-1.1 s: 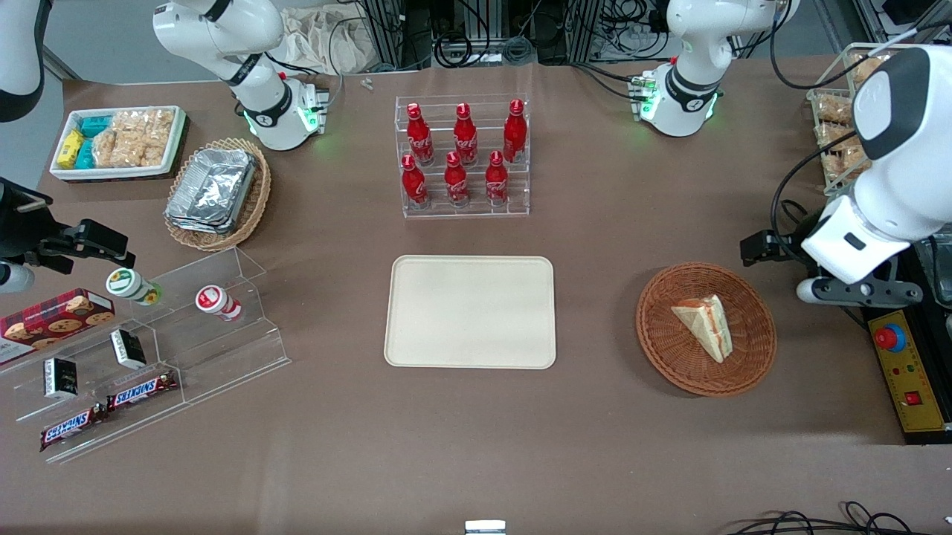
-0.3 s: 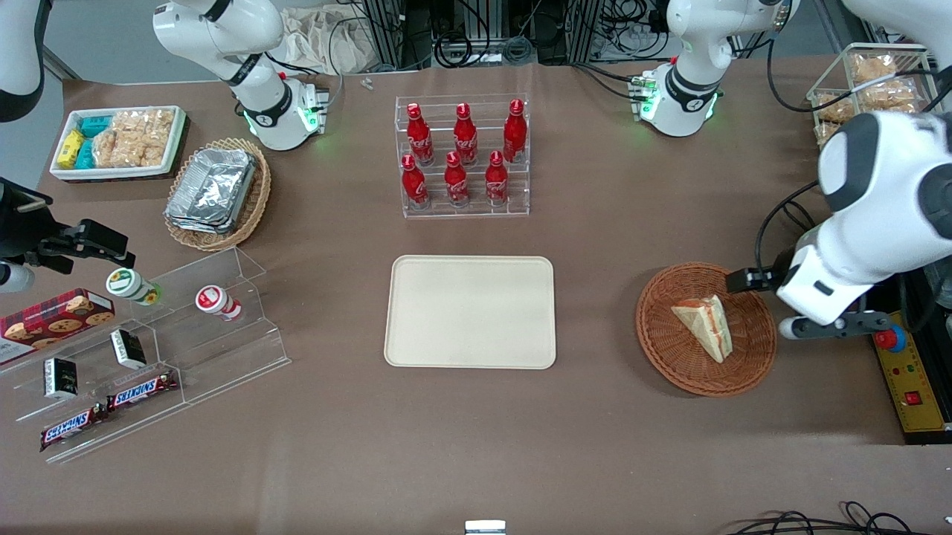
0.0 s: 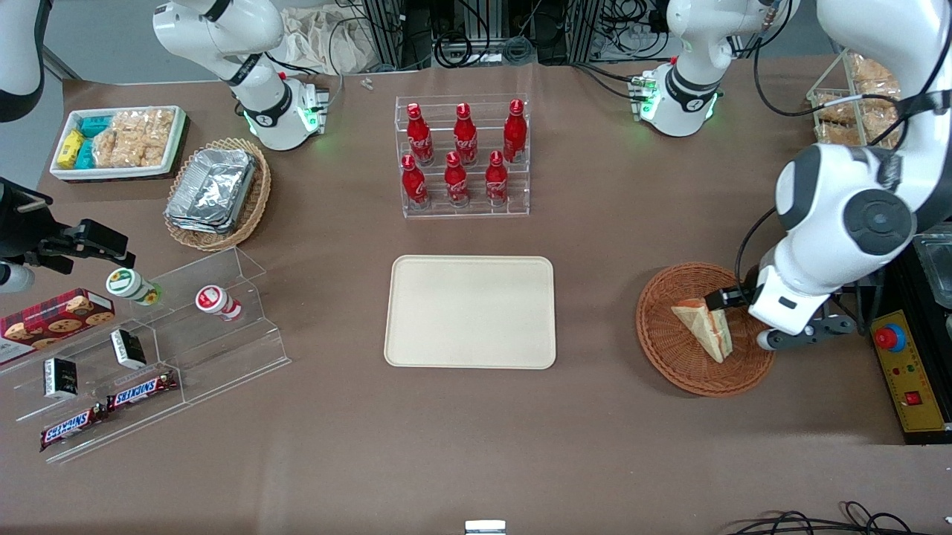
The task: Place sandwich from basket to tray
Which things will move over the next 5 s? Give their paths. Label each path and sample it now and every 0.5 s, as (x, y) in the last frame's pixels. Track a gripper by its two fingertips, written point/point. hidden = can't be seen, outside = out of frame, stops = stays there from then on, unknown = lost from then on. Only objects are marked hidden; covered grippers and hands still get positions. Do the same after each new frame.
wrapped triangular sandwich: (705, 325) (705, 325) (705, 325) (705, 325) (704, 331) (720, 329) (727, 293) (627, 290) (538, 300) hidden hidden
gripper: (716, 313)/(763, 301) (699, 327)/(738, 310) (692, 329)/(728, 310) (687, 333)/(722, 313) (693, 333)/(709, 321) (722, 333)/(730, 327) (728, 292)/(738, 286) (589, 273)/(599, 272) (539, 293)/(546, 294) (532, 303)/(539, 304) (530, 303)/(537, 304)

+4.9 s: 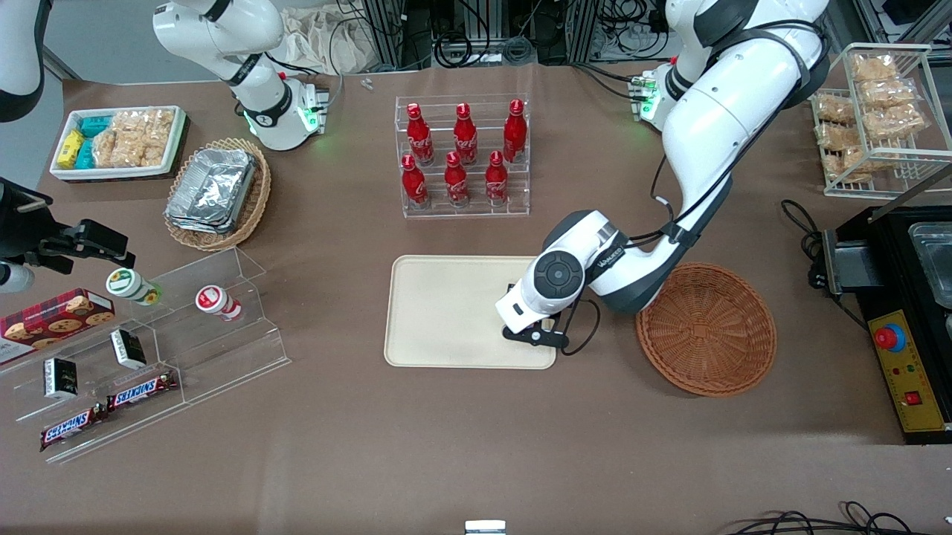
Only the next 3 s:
gripper: (531, 303)/(538, 304) (521, 304)/(537, 306) (522, 309)/(563, 313) (569, 306)/(617, 304) (608, 305)/(659, 301) (685, 286)/(740, 291) (754, 262)/(809, 274)

